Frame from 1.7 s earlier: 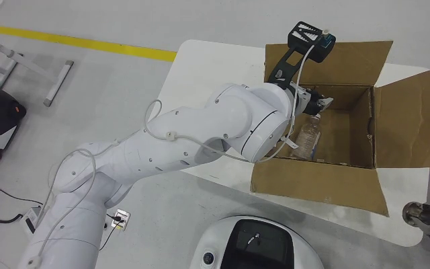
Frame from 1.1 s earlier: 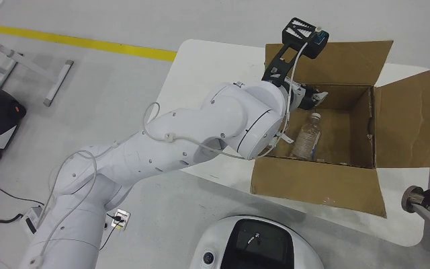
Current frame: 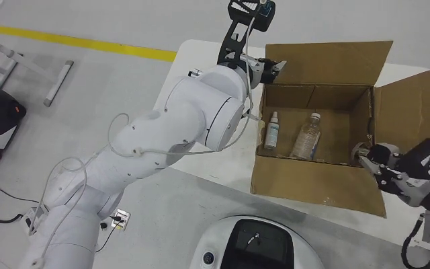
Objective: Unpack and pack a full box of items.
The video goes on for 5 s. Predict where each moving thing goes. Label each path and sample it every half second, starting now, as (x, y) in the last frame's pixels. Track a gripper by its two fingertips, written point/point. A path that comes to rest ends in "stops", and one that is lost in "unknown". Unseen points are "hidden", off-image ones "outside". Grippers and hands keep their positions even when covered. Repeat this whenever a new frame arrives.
clear plastic bottle: (307, 138) (307, 138) (307, 138) (305, 138) (293, 137) stops
round metal flange: (361, 154) (348, 143) (330, 135) (319, 133) (314, 136) (314, 139) stops
robot's left gripper: (231, 43)/(289, 68) (231, 43)/(289, 68) (231, 43)/(289, 68) (231, 43)/(289, 68) (231, 43)/(289, 68) (231, 43)/(289, 68) (231, 43)/(289, 68) (232, 45)/(288, 70) (217, 55)/(246, 70) (242, 91)/(242, 91) (272, 101)/(272, 101)
robot's right gripper: (359, 158)/(368, 151) (337, 139)/(346, 133) (327, 140)/(336, 135) (316, 134)/(324, 131) (304, 136)/(325, 129) (303, 116)/(351, 103) (405, 93)/(412, 92) outside outside (368, 121)/(368, 121) (349, 118)/(349, 118)

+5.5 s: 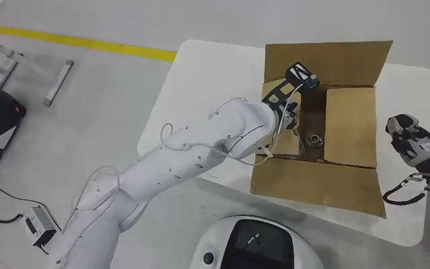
robot's left gripper: (294, 111)/(294, 112) (292, 122)/(292, 122) (288, 100)/(304, 118) (280, 82)/(304, 137) (286, 86)/(305, 145) (270, 117)/(263, 178) (256, 147)/(247, 201) (265, 158)/(249, 208) (266, 158)/(251, 195) (267, 174)/(267, 175) (268, 165)/(268, 167)
robot's right gripper: (387, 119)/(388, 119) (374, 122)/(375, 122) (388, 112)/(389, 112) (403, 116)/(403, 116) (399, 117)/(399, 117) (398, 115)/(398, 115) (396, 115)/(396, 115) (396, 116)/(396, 116) (398, 116)/(398, 116) (407, 115)/(408, 115) outside

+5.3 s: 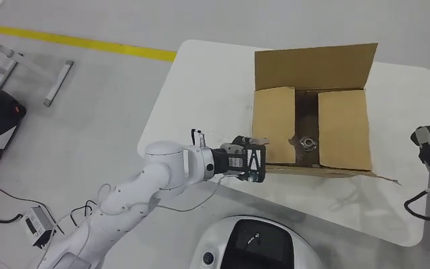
cardboard box: (312, 127) (310, 129) (308, 132) (306, 133) (306, 133) (303, 134) (302, 136) stops
robot's left gripper: (265, 136)/(264, 174) (262, 103)/(267, 153) (259, 98)/(264, 147) (257, 103)/(262, 152) (262, 101)/(268, 152) (258, 98)/(265, 149) (252, 95)/(261, 145) (244, 96)/(254, 143) (242, 93)/(252, 140) (224, 84)/(234, 132) (214, 106)/(224, 151)
robot's right gripper: (417, 127)/(417, 127) (369, 143)/(369, 143) (354, 161)/(354, 160) (421, 115)/(421, 115) (412, 79)/(412, 79) (367, 72)/(367, 72) (352, 101)/(352, 101) (332, 115)/(333, 115) (314, 124)/(314, 124) stops

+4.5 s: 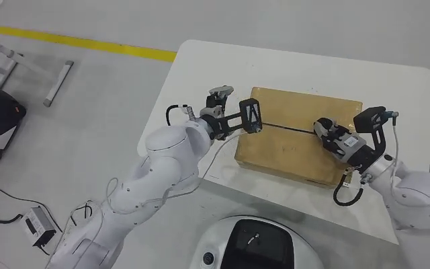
cardboard box: (300, 137) (300, 137) (300, 137) (300, 137) (300, 137) (300, 137) (300, 137) (303, 138) (311, 139) (316, 141) (318, 142)
robot's left gripper: (224, 84)/(234, 132) (214, 106)/(224, 151) (204, 117)/(219, 156) (209, 116)/(224, 153) (214, 108)/(232, 142) (225, 109)/(240, 138) (230, 115)/(230, 115) (232, 110)/(233, 111) (231, 107)/(249, 140) (250, 118)/(259, 137) (229, 123)/(244, 163)

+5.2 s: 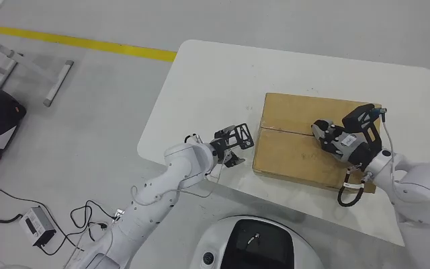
robot's left gripper: (230, 125)/(244, 164) (236, 118)/(250, 155) (241, 118)/(250, 141) (241, 120)/(241, 121) (253, 99)/(261, 125) (251, 97)/(257, 140) (238, 108)/(242, 152) (233, 125)/(235, 164) (233, 121)/(237, 158) (234, 127)/(237, 145) (230, 132)/(230, 132)

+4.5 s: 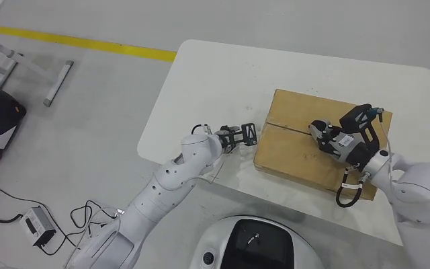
robot's left gripper: (234, 127)/(237, 145) (230, 132)/(230, 132) (228, 130)/(230, 136) (220, 119)/(232, 154) (222, 122)/(232, 153) (224, 131)/(229, 147) (225, 130)/(231, 151) (228, 139)/(228, 140) (226, 133)/(226, 133) (240, 134)/(240, 134) (253, 148)/(253, 148)
robot's right gripper: (307, 127)/(307, 127) (306, 127)/(307, 127) (305, 128)/(305, 128) (307, 129)/(307, 129) (307, 128)/(308, 128) (307, 128)/(307, 128) (307, 127)/(307, 127) (307, 127)/(307, 127) (307, 127)/(307, 127) (317, 119)/(317, 119) (324, 123)/(324, 123)

